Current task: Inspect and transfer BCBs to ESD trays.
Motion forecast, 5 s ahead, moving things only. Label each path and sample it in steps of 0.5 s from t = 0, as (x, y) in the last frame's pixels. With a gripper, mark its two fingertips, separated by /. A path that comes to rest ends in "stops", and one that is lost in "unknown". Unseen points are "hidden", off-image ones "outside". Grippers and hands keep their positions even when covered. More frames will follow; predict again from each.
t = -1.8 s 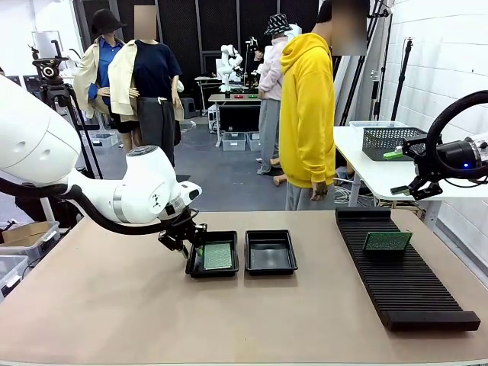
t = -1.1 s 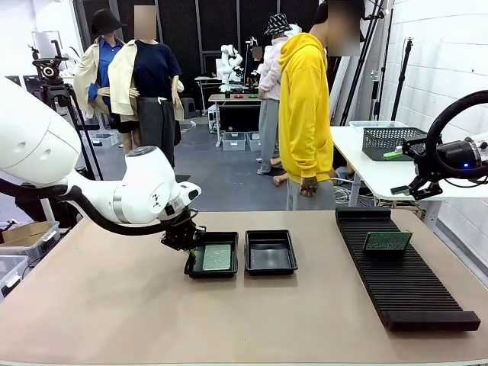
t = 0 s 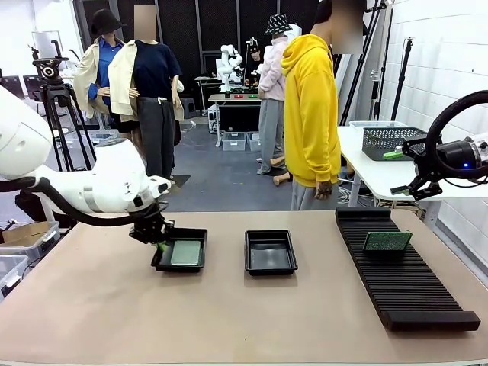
black plastic tray: (181, 250) (139, 245) (120, 248) (101, 251) (82, 254) stops
green circuit board: (186, 252) (146, 249) (127, 252) (109, 255) (90, 258) stops
robot's left gripper: (161, 250)/(160, 250) (121, 244)/(120, 244) (78, 252)/(77, 252) (69, 252)/(68, 252) (66, 252)/(63, 253) (73, 240)/(56, 244) (73, 224)/(44, 234) (72, 224)/(43, 234) (72, 224)/(43, 234) (73, 216)/(46, 230) (45, 186)/(27, 210)

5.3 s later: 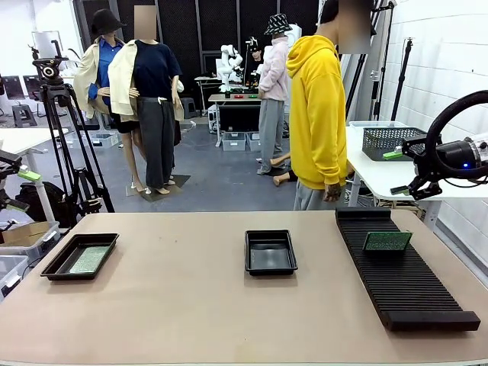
robot's right gripper: (391, 192)/(384, 159) (391, 192)/(384, 159) (391, 192)/(384, 159) (391, 192)/(384, 159) (392, 190)/(385, 159) (398, 191)/(385, 168) (397, 191)/(388, 183) (402, 191)/(403, 198) (404, 192)/(416, 205) (400, 194)/(414, 210) (394, 199)/(406, 215)

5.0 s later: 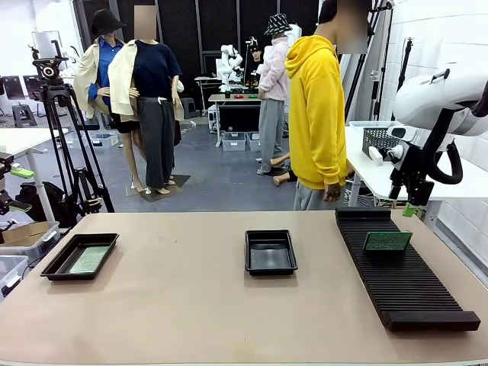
robot's right gripper: (394, 199)/(406, 215) (389, 210)/(400, 226) (388, 222)/(400, 238) (385, 228)/(397, 243) (384, 228)/(396, 244) (382, 228)/(392, 242) (383, 232)/(389, 241) (386, 235)/(388, 239) stops

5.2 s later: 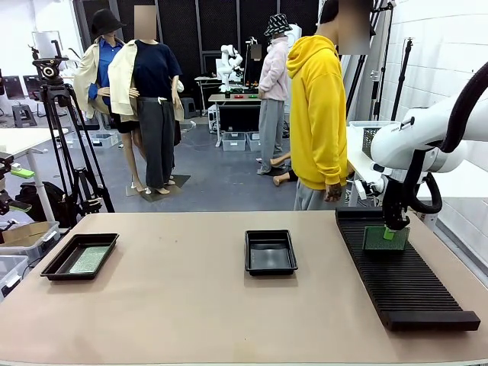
green circuit board: (386, 238) (385, 234) (382, 216) (366, 211) (342, 217) (318, 223) (299, 227) (283, 228) (269, 234) stops
robot's right gripper: (388, 238)/(388, 238) (388, 235)/(388, 236) (386, 216)/(387, 216) (373, 200)/(373, 201) (348, 204)/(347, 204) (323, 218)/(322, 218) (300, 221)/(299, 221) (284, 223)/(283, 223) (269, 232)/(268, 232) (268, 231)/(267, 230) (272, 231)/(271, 231)

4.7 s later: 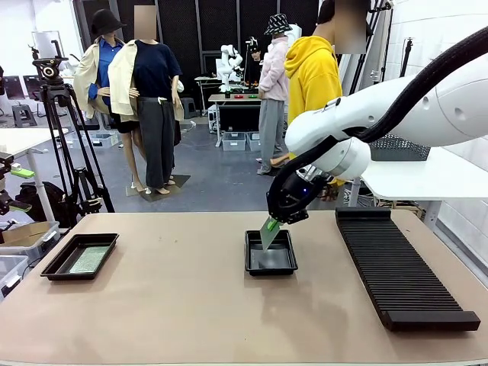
green circuit board: (269, 232) (269, 235) (265, 244) (265, 247) (269, 255) stops
robot's left gripper: (33, 178)/(30, 208) (33, 178)/(30, 208) (33, 178)/(30, 208) (33, 178)/(30, 208) (33, 178)/(30, 208) (33, 178)/(30, 208) (33, 178)/(30, 208) (33, 178)/(30, 208) (33, 178)/(31, 208) (54, 163)/(51, 195) (95, 168)/(86, 199)
robot's right gripper: (271, 230)/(270, 229) (271, 233)/(270, 232) (267, 240)/(266, 240) (269, 241)/(263, 238) (283, 236)/(264, 228) (303, 224)/(274, 220) (305, 223)/(276, 220) (305, 223)/(276, 220) (305, 223)/(276, 220) (316, 212)/(287, 206) (341, 197)/(314, 186)

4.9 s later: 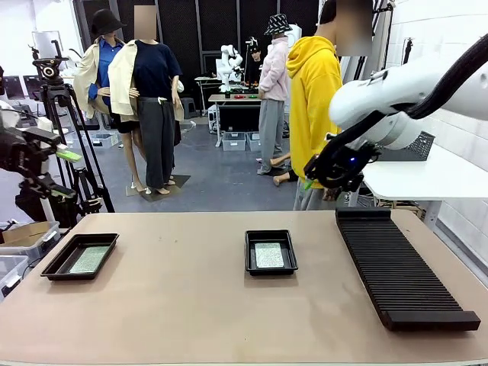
robot's left gripper: (81, 163)/(75, 195) (147, 184)/(131, 210) (192, 187)/(169, 209) (228, 204)/(201, 219) (243, 222)/(213, 229) (253, 233)/(221, 237) (261, 243)/(231, 247) (264, 249)/(235, 253) (264, 245)/(237, 249) (260, 250)/(244, 253) (253, 252)/(251, 253)
robot's right gripper: (335, 199)/(308, 189) (356, 194)/(333, 177) (382, 196)/(362, 174) (401, 196)/(387, 171) (405, 202)/(397, 174) (414, 203)/(410, 174) stops

